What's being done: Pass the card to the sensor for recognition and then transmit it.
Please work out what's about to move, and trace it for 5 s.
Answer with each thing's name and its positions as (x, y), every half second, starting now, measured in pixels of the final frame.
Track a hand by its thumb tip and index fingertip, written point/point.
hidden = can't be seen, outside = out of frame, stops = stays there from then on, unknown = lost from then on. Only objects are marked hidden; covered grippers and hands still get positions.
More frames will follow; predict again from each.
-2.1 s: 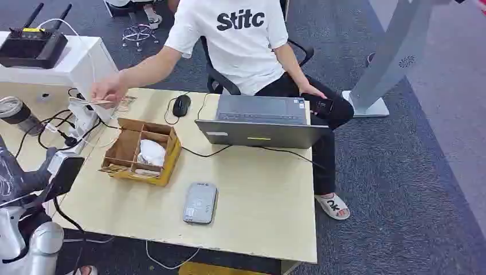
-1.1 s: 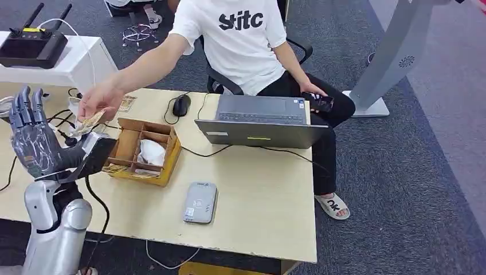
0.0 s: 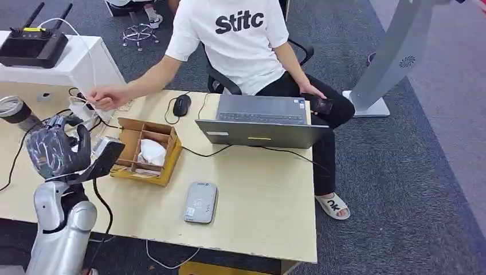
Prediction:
yellow printed card: (76, 128) (145, 152) (162, 168) (164, 180) (170, 188) hidden hidden (122, 161) (11, 163) hidden hidden
five-fingered robot hand: (81, 126)/(67, 120) (150, 155)/(147, 146) (168, 170)/(166, 160) (173, 181)/(173, 172) (178, 192)/(177, 183) (174, 190)/(173, 181) (160, 176)/(157, 167) (125, 166)/(122, 156) (11, 172)/(7, 160) outside outside
human hand on the left: (90, 98)/(94, 104) (122, 114)/(115, 116) (146, 119)/(133, 122) (144, 120)/(132, 123) (144, 120)/(132, 123) (149, 126)/(136, 129) (160, 140)/(145, 144) (145, 150)/(135, 154) (30, 139)/(47, 144) (0, 134)/(2, 161) (22, 119)/(27, 136)

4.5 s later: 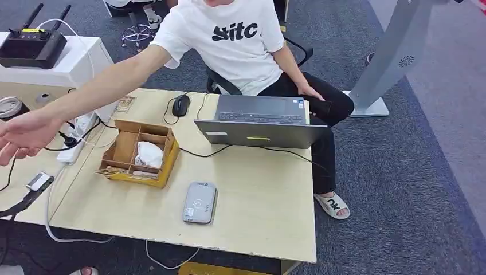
yellow printed card: hidden hidden (50, 116) (115, 82) (122, 100) stops
five-fingered robot hand: outside outside (44, 122)/(43, 109) (74, 126)/(58, 84) (105, 153)/(95, 112) (102, 182)/(50, 148) (100, 198)/(59, 157) (104, 201)/(84, 157) (104, 199)/(98, 155) (102, 198)/(101, 156) (106, 192)/(106, 151)
human hand on the left: (0, 134)/(2, 161) (22, 119)/(27, 136) (43, 105)/(52, 111) (112, 74)/(109, 79) (124, 93)/(120, 98) (131, 101)/(121, 112) (129, 102)/(121, 107) (137, 105)/(129, 111) (159, 111)/(153, 114) stops
human hand on the right: (324, 100)/(314, 109) (323, 96)/(314, 108) (321, 92)/(314, 107) (323, 93)/(317, 109) (323, 93)/(316, 110) (326, 94)/(317, 109) (326, 94)/(317, 109) (327, 94)/(317, 109) (327, 91)/(319, 108) stops

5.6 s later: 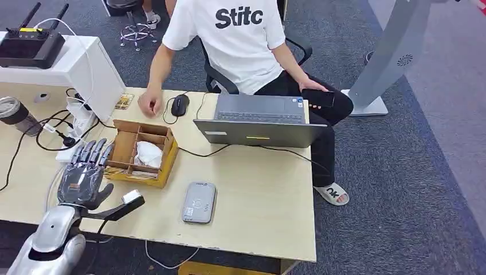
yellow printed card: (109, 172) hidden hidden hidden hidden hidden hidden (32, 130) hidden (80, 120) (106, 103)
five-fingered robot hand: (111, 185)/(112, 144) (132, 185)/(134, 147) (137, 185)/(140, 152) (131, 187)/(135, 161) (129, 187)/(130, 170) (103, 174)/(103, 160) (72, 158)/(70, 145) (40, 143)/(38, 130) outside (81, 128)/(81, 112) (108, 117)/(110, 100)
human hand on the left: (155, 112)/(149, 115) (145, 112)/(134, 115) (148, 123)/(137, 129) (144, 125)/(134, 130) (140, 125)/(129, 130) (133, 117)/(124, 123) (126, 107)/(118, 113) (118, 96)/(112, 103) (40, 104)/(40, 117) (55, 107)/(63, 118) (97, 96)/(92, 100)

